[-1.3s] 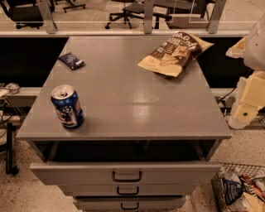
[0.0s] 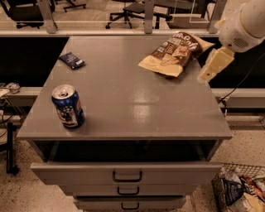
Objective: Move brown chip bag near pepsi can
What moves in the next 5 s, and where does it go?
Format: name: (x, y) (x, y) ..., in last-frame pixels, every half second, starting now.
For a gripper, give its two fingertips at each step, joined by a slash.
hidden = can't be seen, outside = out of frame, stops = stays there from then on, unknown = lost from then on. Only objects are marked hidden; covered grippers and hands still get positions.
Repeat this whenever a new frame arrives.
brown chip bag: (175, 54) (175, 54) (175, 54) (174, 54) (173, 52) (174, 46) (176, 42) (172, 37) (166, 29) (163, 30) (156, 39)
robot gripper: (200, 81)/(215, 26) (191, 76)/(207, 29) (182, 72)/(199, 32) (173, 67)/(190, 34) (162, 62)/(181, 36) (168, 56)/(180, 37) (174, 49)/(179, 39) (171, 39)/(174, 34) (166, 29)/(169, 24) (163, 30)/(166, 25) (159, 38)/(162, 33)

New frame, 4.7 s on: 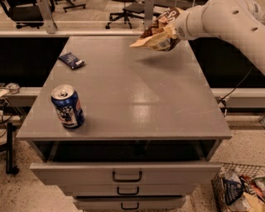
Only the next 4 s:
brown chip bag: (161, 30) (151, 46) (137, 65) (125, 71) (113, 77) (110, 79) (108, 80) (107, 82) (109, 86)
robot gripper: (162, 30)/(165, 26) (155, 44)/(158, 39) (142, 63)/(145, 58) (130, 70)/(133, 64) (118, 77)/(121, 71) (115, 78)/(118, 72) (112, 78)/(116, 72) (109, 82)/(118, 69) (105, 91)/(128, 59)

